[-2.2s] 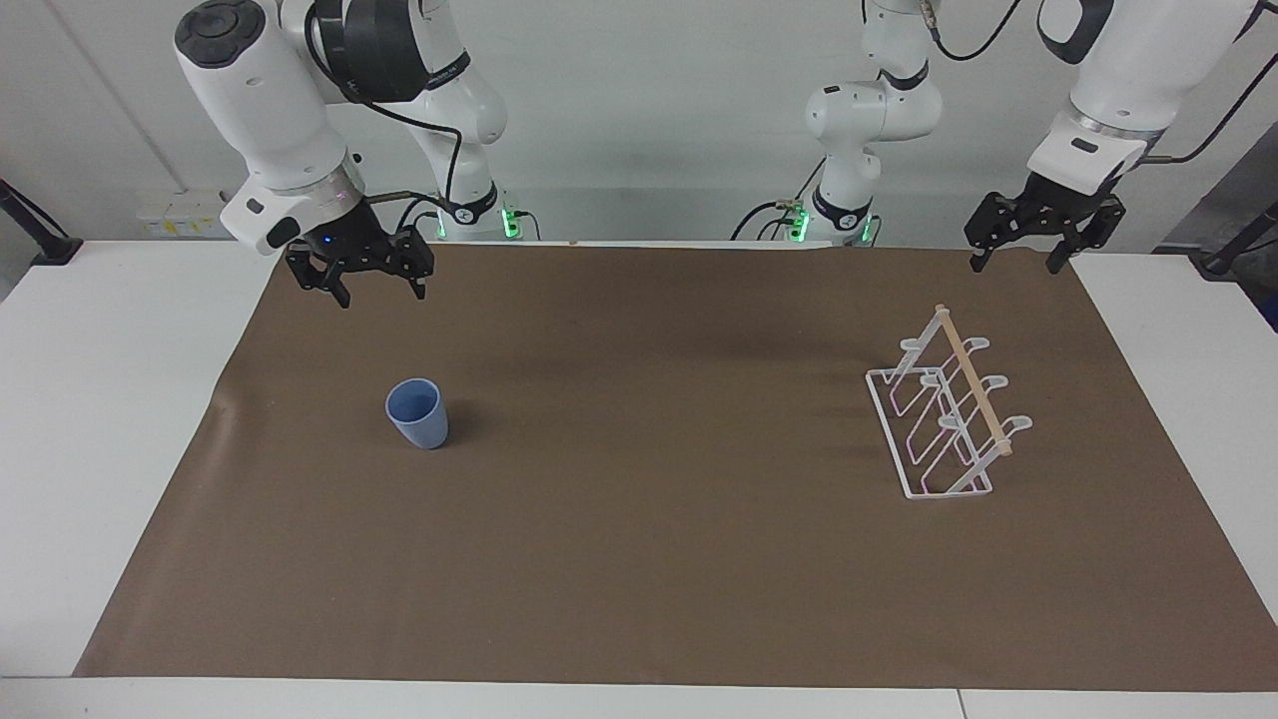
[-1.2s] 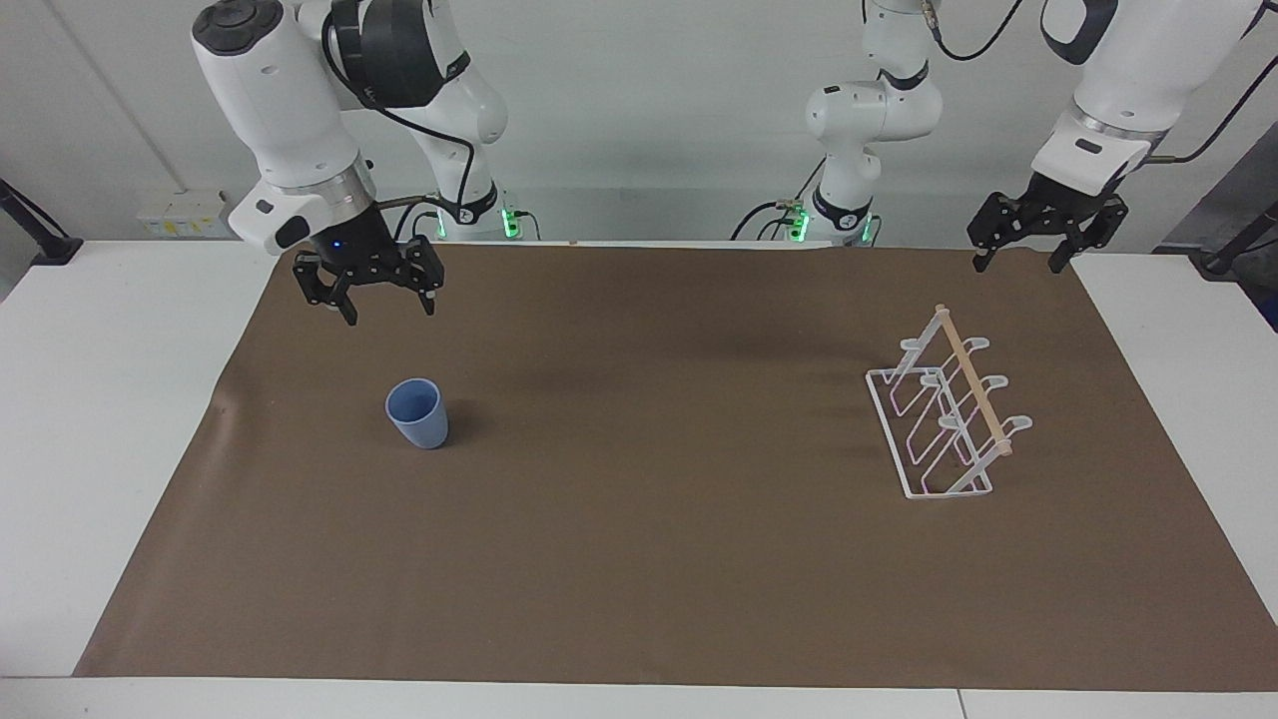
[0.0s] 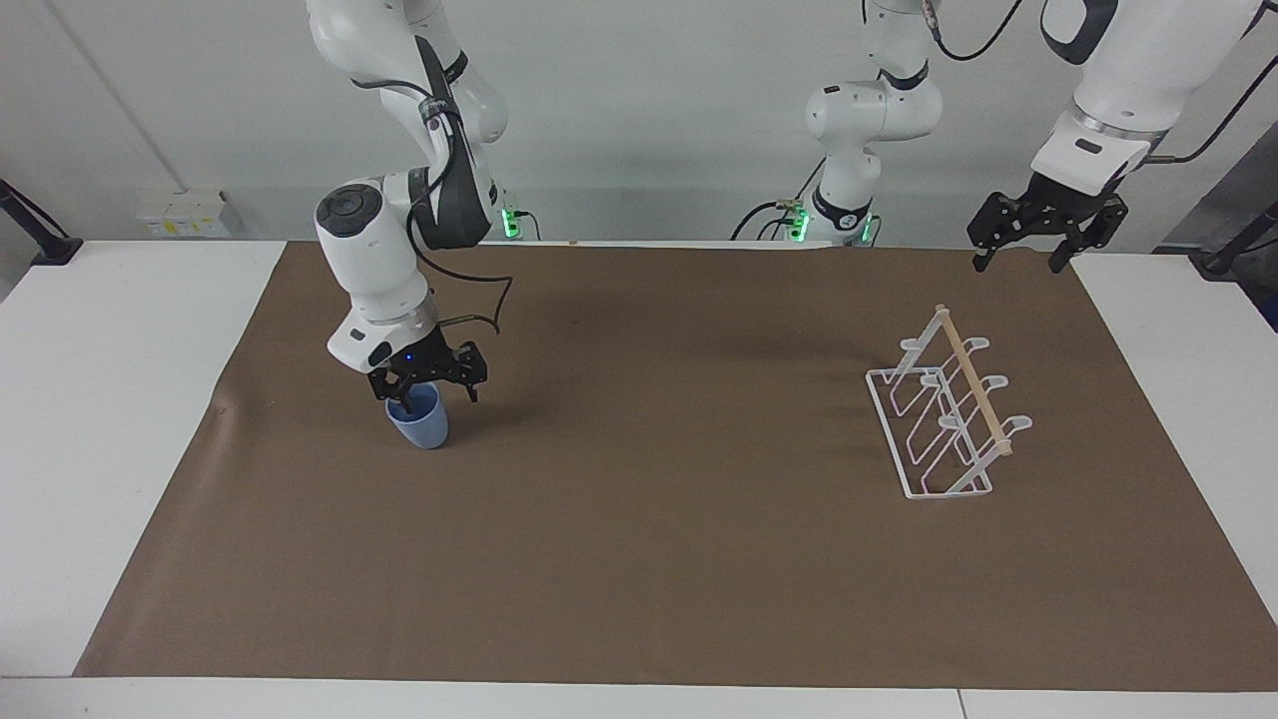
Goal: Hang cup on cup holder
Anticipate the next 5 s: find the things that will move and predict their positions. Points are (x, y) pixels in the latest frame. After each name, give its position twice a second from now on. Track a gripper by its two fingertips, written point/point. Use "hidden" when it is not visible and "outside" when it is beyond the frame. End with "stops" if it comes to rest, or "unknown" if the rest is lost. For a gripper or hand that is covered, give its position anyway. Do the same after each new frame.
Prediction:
blue plastic cup: (417, 413) (417, 413) (420, 417) (423, 420) (420, 405) (423, 363) (461, 318) (543, 297) (668, 258) (763, 216) (802, 192)
robot's left gripper: (983, 266)/(1054, 266) (983, 266)/(1054, 266) (983, 266)/(1054, 266) (983, 266)/(1054, 266) (983, 266)/(1054, 266) (983, 266)/(1054, 266) (971, 261)/(1040, 262) (932, 260)/(967, 246) (905, 248)/(918, 223) (895, 272)/(870, 226) (874, 259)/(852, 213)
robot's right gripper: (413, 410)/(472, 400) (423, 420)/(479, 410) (442, 422)/(464, 418) (449, 421)/(452, 420) (438, 404)/(441, 404) (458, 356)/(462, 355) (479, 306)/(483, 305) (568, 283)/(572, 281) (693, 248)/(697, 246) (797, 196)/(801, 194) (826, 175)/(830, 173)

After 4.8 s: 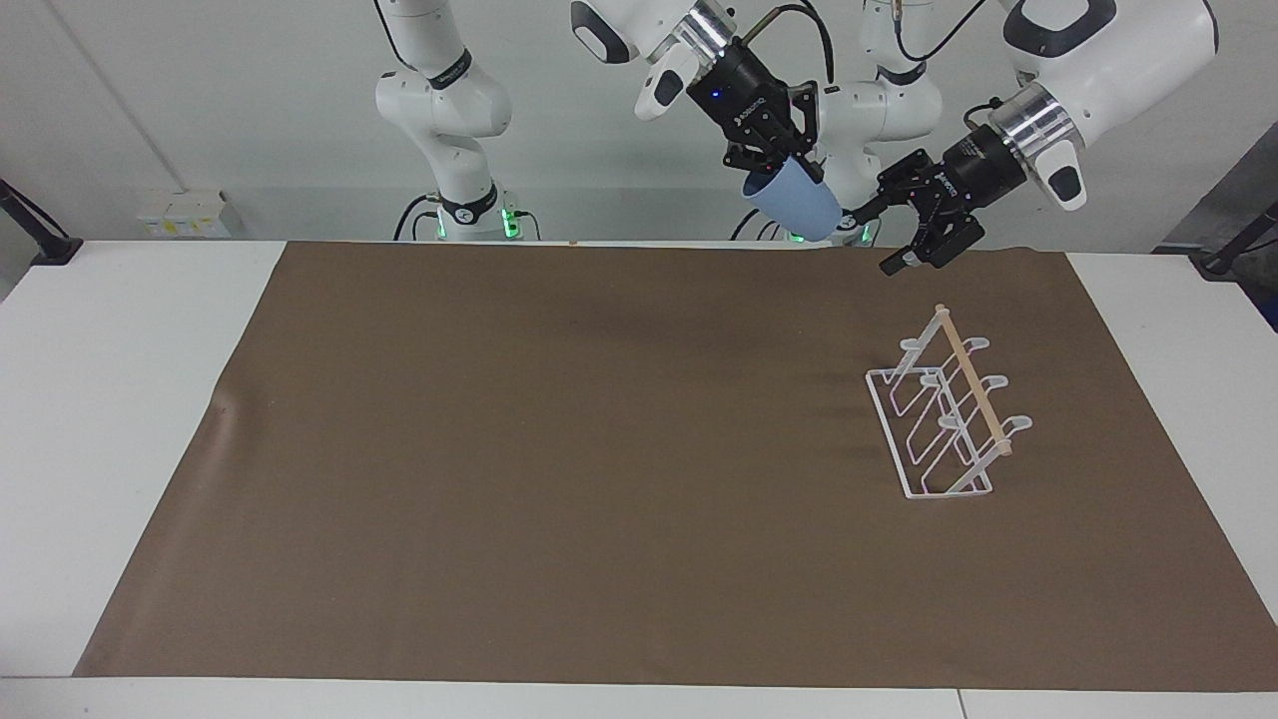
blue plastic cup: (795, 200) (811, 184) (809, 188) (807, 191) (803, 192) (803, 193) (815, 200) (843, 228) (903, 274) (969, 325) (994, 373)
robot's left gripper: (886, 267)/(860, 222) (862, 248)/(846, 201) (853, 213)/(841, 168) (837, 217)/(826, 174) (826, 225)/(815, 191) (825, 225)/(815, 193) (834, 229)/(822, 196) (867, 255)/(856, 224) (926, 293)/(920, 265) (999, 341)/(1003, 310) (1016, 402)/(1033, 365)
robot's right gripper: (818, 183)/(821, 180) (833, 168)/(836, 166) (832, 173)/(835, 171) (830, 177)/(834, 174) (828, 179)/(832, 177) (828, 180)/(831, 178) (805, 195)/(835, 177) (757, 217)/(812, 190) (655, 255)/(710, 234) (537, 250)/(593, 245) (447, 262)/(505, 261)

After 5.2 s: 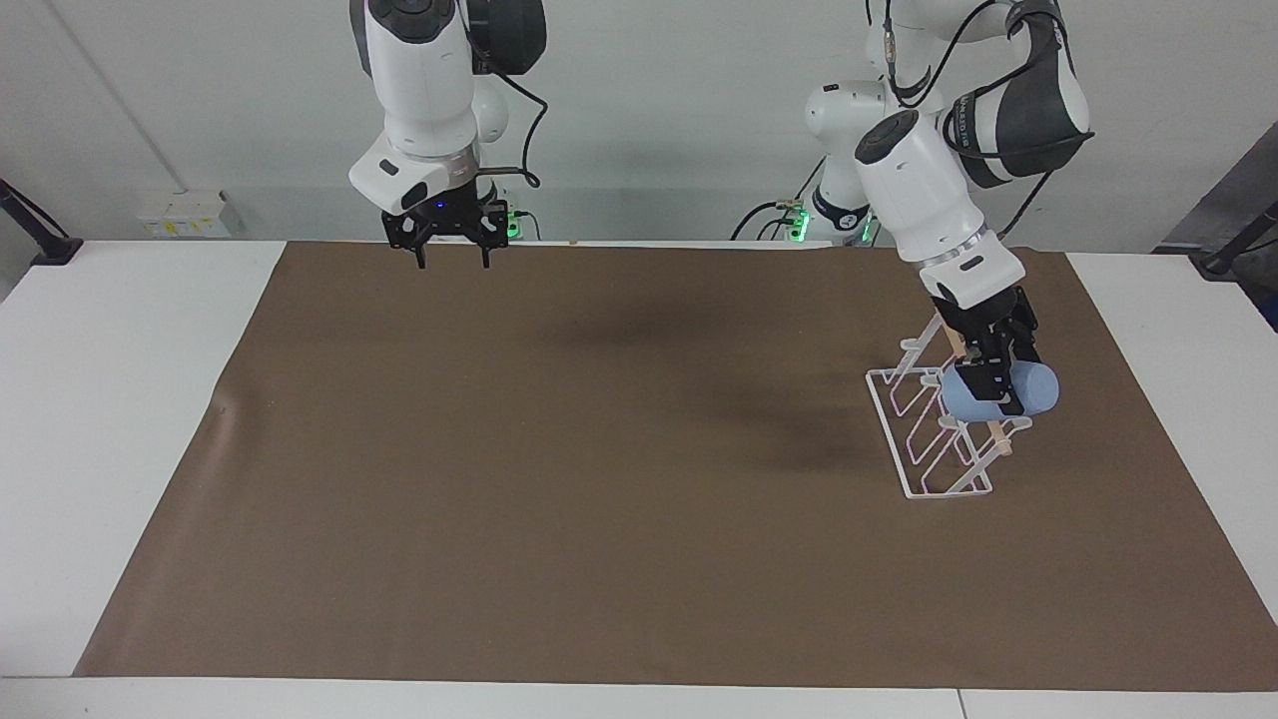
blue plastic cup: (998, 391) (977, 395) (967, 395) (967, 394) (975, 397) (977, 400) (963, 415) (936, 442) stops
robot's left gripper: (1020, 409)/(1037, 372) (994, 415)/(1012, 378) (984, 413)/(1002, 377) (983, 412)/(1001, 377) (993, 412)/(1011, 377) (994, 415)/(1012, 380) (990, 418)/(1009, 384) (976, 423)/(1001, 381) (967, 429)/(988, 387) (931, 424)/(956, 385) (922, 366)/(973, 339)
robot's right gripper: (426, 264)/(484, 263) (379, 288)/(438, 288) (402, 288)/(457, 285) stops

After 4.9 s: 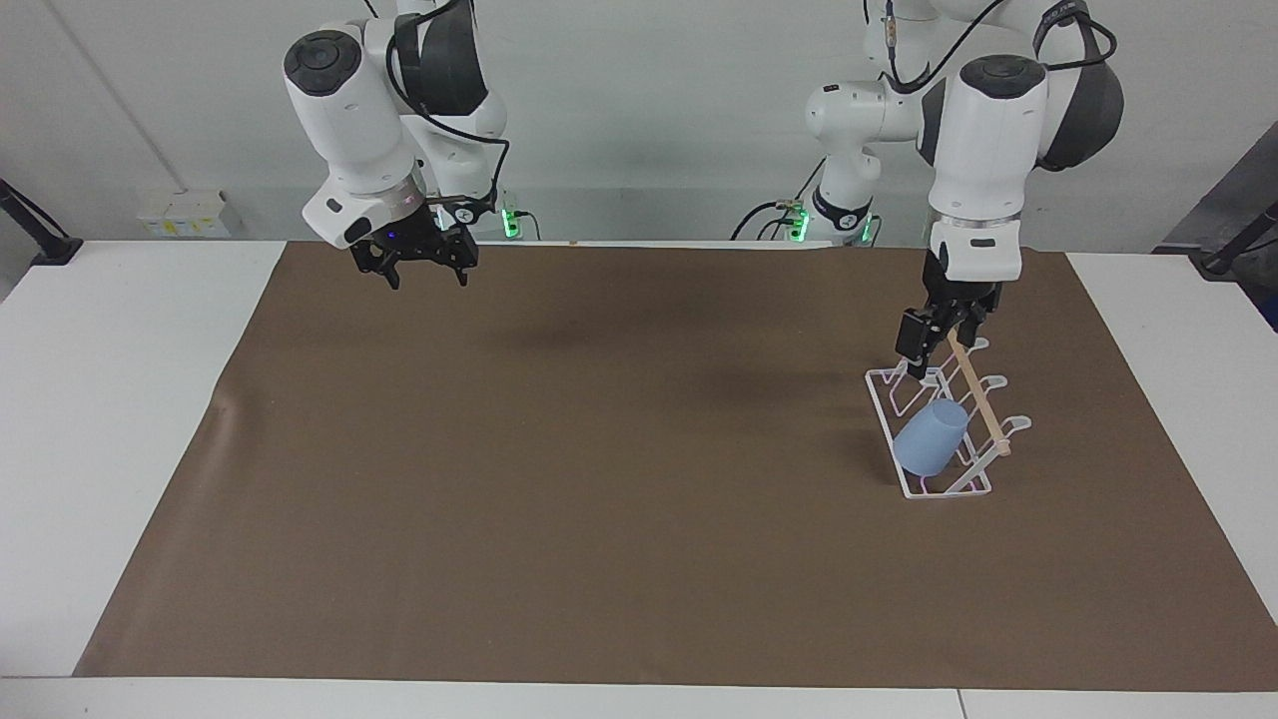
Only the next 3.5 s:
robot's left gripper: (920, 377)/(964, 347) (936, 321)/(1001, 307) (976, 255)/(1046, 248) (981, 246)/(1052, 240) stops

